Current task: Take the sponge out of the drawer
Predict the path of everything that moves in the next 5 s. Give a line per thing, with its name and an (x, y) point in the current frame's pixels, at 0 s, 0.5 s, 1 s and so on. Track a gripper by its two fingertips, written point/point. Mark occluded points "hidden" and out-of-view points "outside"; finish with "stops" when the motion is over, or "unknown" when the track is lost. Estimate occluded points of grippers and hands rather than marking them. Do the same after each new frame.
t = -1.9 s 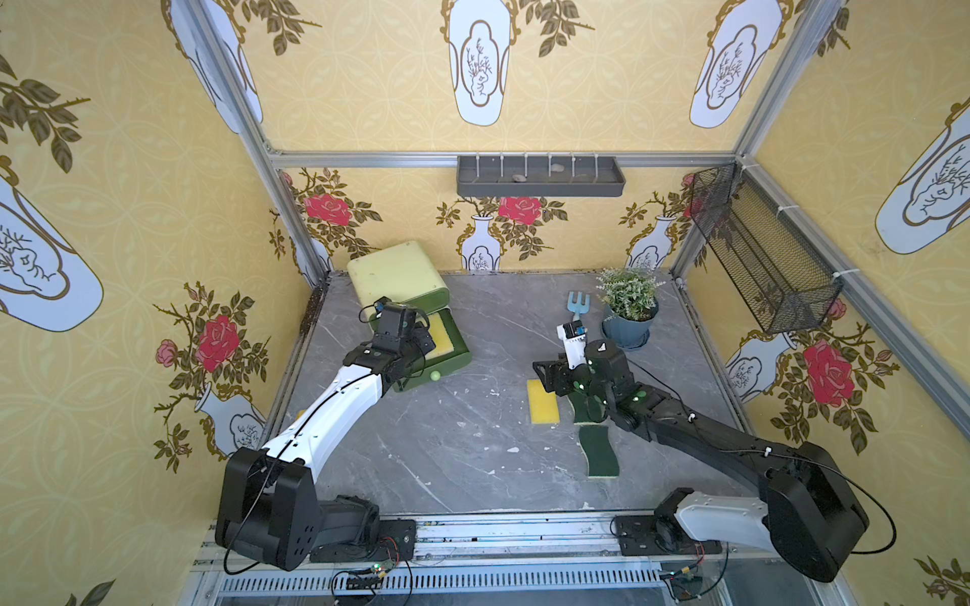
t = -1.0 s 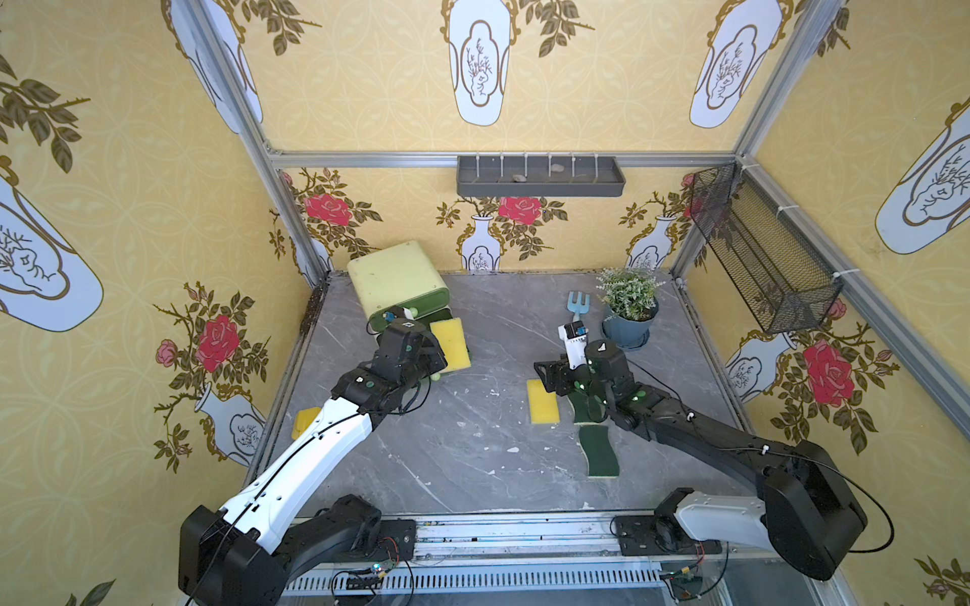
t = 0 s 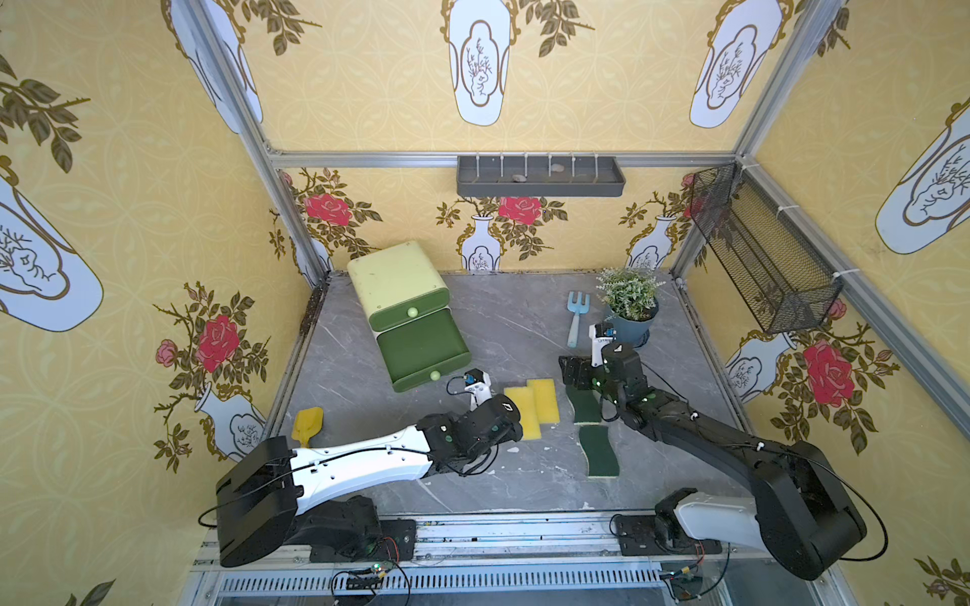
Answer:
yellow sponge: (521, 414) (532, 429) (543, 444) (553, 458) stops
robot's left gripper: (509, 416)/(510, 416) (540, 443)/(541, 442) (540, 455)/(542, 454) (540, 462)/(541, 461) (538, 463)/(539, 462) (530, 461)/(541, 457) (493, 431)/(518, 422) (440, 404)/(469, 391) (425, 387)/(454, 375) (425, 374)/(452, 363) (417, 361)/(444, 350)

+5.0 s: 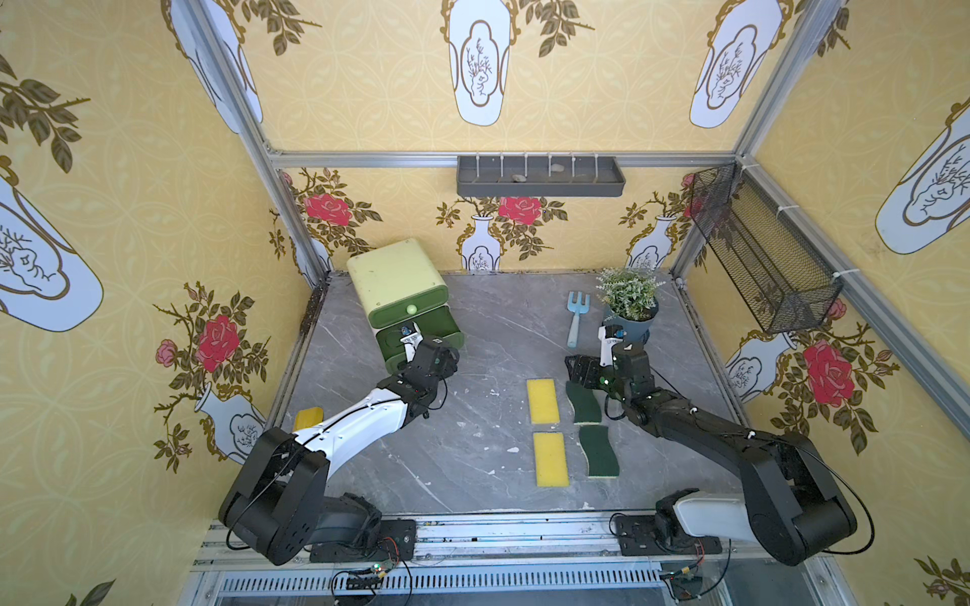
robot's left gripper: (417, 361)/(444, 350) (412, 349)/(438, 338) (407, 335)/(431, 322) (405, 334)/(430, 319) (394, 327)/(424, 308) (360, 320)/(401, 306) (342, 341)/(383, 325) stops
robot's right gripper: (566, 359)/(595, 363) (566, 359)/(595, 363) (566, 359)/(594, 363) (566, 359)/(594, 362) (563, 360)/(591, 363) (522, 375)/(549, 366) (464, 378)/(494, 363) (429, 360)/(454, 358) (421, 360)/(437, 366) (423, 352)/(433, 359) (420, 349)/(427, 355)

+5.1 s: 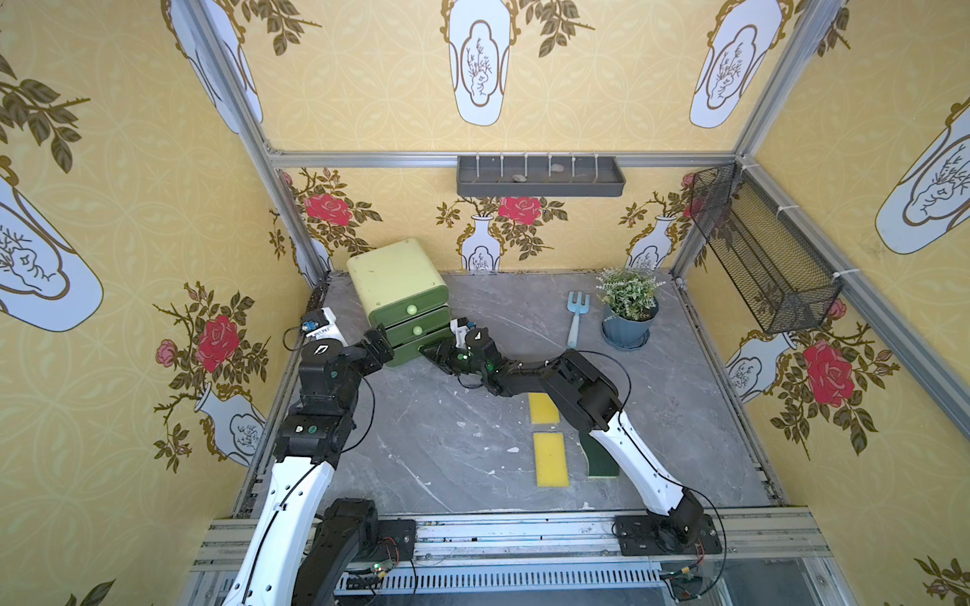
green drawer with knob: (414, 335) (414, 335) (414, 335) (415, 338) (418, 344) (420, 348) stops
robot's right gripper: (420, 349)/(426, 355) (418, 345)/(424, 352) (418, 346)/(422, 352) (422, 349)/(424, 353) (427, 360)/(430, 364) (432, 372)/(435, 375) (430, 370)/(438, 378) (445, 343)/(463, 350) (454, 337)/(475, 342) stops

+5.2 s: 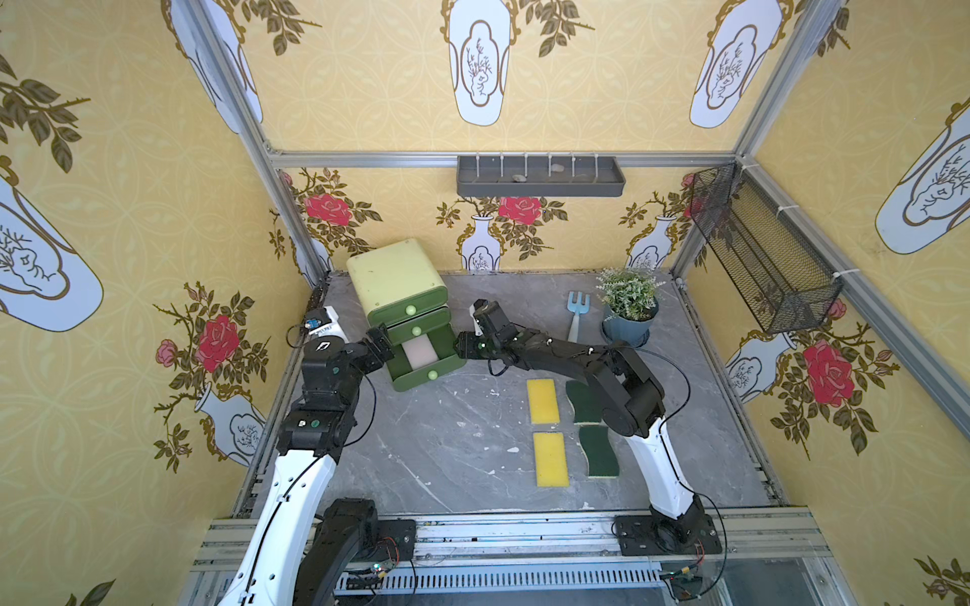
robot's left gripper: (344, 342)/(383, 325) (345, 342)/(384, 325) (353, 343)/(390, 326) (381, 349)/(418, 336) (400, 351)/(438, 340) (402, 357)/(438, 345) (406, 354)/(442, 341) (412, 357)/(449, 346) (414, 365)/(450, 355) stops
robot's right gripper: (454, 346)/(471, 347) (455, 351)/(475, 350) (459, 337)/(484, 334) (502, 354)/(531, 347) (521, 357)/(553, 349) stops

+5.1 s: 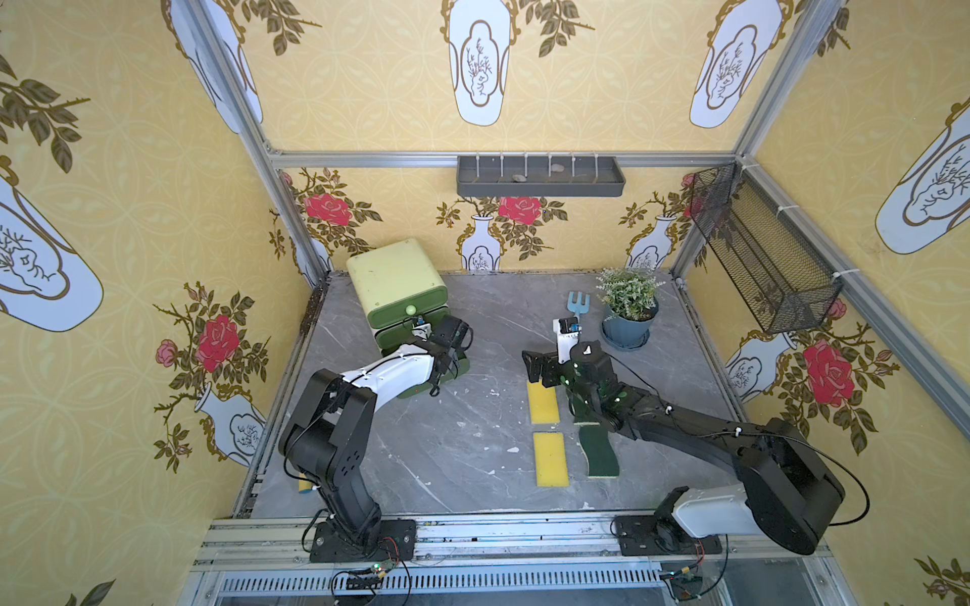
pink sponge: hidden hidden hidden hidden (423, 350) hidden (468, 377) (482, 390) (494, 402) stops
robot's left gripper: (415, 368)/(443, 359) (424, 364)/(435, 360) (427, 362)/(429, 362) (425, 356)/(426, 356) (425, 351)/(426, 350) (428, 354)/(430, 354) (452, 361)/(454, 361) (492, 385)/(493, 384) (504, 405)/(505, 405) (508, 414)/(509, 414) (510, 416)/(512, 417)
robot's right gripper: (524, 353)/(556, 347) (524, 353)/(556, 347) (524, 353)/(557, 347) (524, 353)/(557, 347) (524, 353)/(557, 347) (524, 353)/(557, 347) (524, 353)/(557, 347) (549, 344)/(583, 347) (564, 342)/(595, 351) stops

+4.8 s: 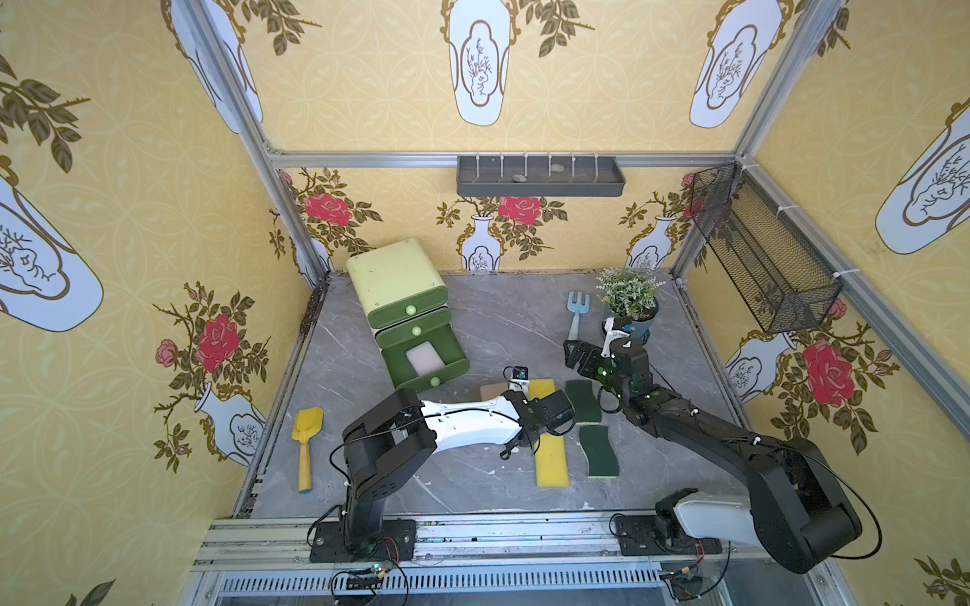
pink sponge: (424, 358) (424, 358) (424, 358) hidden (424, 358) (424, 358) (424, 359) (424, 361) (425, 359) (427, 356) (444, 358)
robot's left gripper: (510, 416)/(512, 417) (502, 413)/(520, 414) (474, 389)/(502, 388) (421, 367)/(448, 361) (408, 364)/(429, 357) (405, 372)/(423, 365) (407, 372)/(421, 366) (415, 365)/(417, 364) (412, 357)/(413, 356) (414, 352)/(415, 352) (441, 360)/(442, 360)

